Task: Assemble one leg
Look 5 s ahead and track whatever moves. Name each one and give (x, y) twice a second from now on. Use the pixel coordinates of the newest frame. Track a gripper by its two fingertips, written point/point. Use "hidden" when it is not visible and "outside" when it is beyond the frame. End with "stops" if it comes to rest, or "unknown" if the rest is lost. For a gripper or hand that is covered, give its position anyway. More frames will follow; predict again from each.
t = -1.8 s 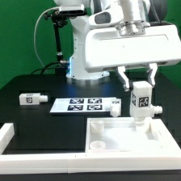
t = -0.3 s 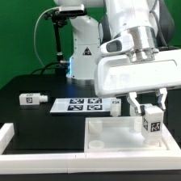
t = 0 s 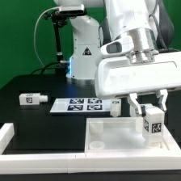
gripper: (145, 115)/(158, 114) (140, 117)/(162, 114) (137, 123)/(168, 117) (138, 123)/(169, 116) (146, 121)/(161, 118) (146, 120)/(160, 121) (152, 118)/(161, 122) (142, 120)/(173, 121) (140, 123)/(173, 118) (146, 122)/(167, 119) (146, 123)/(161, 122)

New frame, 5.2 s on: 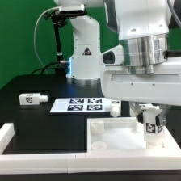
gripper: (144, 122)/(158, 124) (144, 121)/(153, 125) (144, 118)/(176, 119) (142, 121)/(174, 116) (150, 120)/(168, 118) (146, 119)/(160, 121) (146, 119)/(156, 122) (140, 119)/(172, 120) (136, 124)/(167, 119) (143, 123)/(162, 121) (146, 121)/(161, 122)

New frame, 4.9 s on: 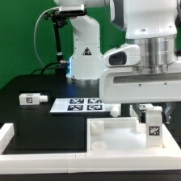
gripper: (146, 122)/(161, 122) (152, 119)/(161, 123) (145, 118)/(168, 125) (142, 120)/(176, 122) (147, 124)/(175, 123) (150, 123)/(165, 125) (153, 123)/(161, 127) (145, 123)/(167, 128) (139, 125)/(172, 125) (143, 126)/(166, 124) (148, 124)/(162, 125)

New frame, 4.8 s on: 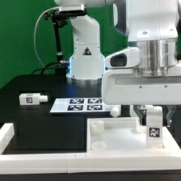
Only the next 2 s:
gripper: (147, 125)/(162, 125) (150, 123)/(160, 127) (153, 122)/(158, 127) (156, 123)/(155, 128) (157, 120)/(155, 131)

